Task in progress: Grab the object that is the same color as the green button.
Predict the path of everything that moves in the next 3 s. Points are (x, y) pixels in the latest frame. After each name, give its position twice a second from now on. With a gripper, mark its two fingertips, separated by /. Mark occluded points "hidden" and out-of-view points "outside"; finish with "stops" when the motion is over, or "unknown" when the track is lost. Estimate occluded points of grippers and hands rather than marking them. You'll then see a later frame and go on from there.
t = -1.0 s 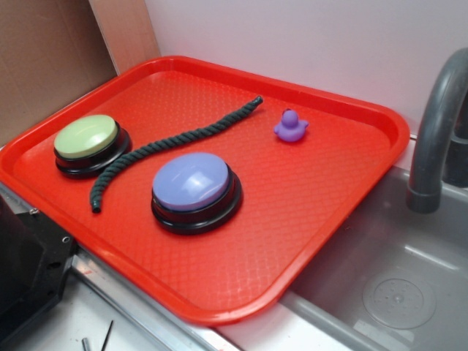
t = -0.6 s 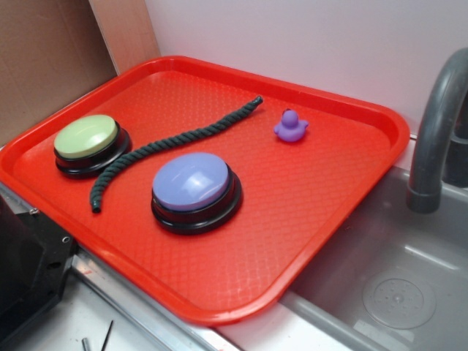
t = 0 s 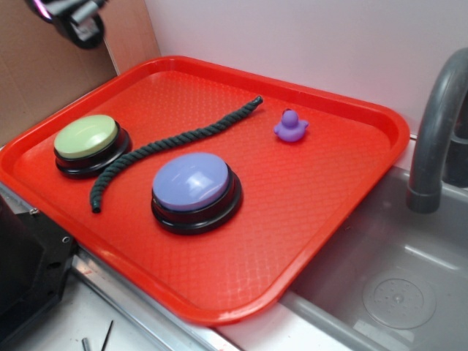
dark green rope: (167, 144) (167, 144) (167, 144) (167, 145) (167, 145) (149, 144) (141, 121)
robot's right gripper: (69, 23)/(99, 41) (140, 73)/(170, 95) (170, 116)/(201, 140) (181, 128)/(213, 149) (193, 134)/(209, 143) (185, 133)/(195, 139) (170, 42)/(183, 44)

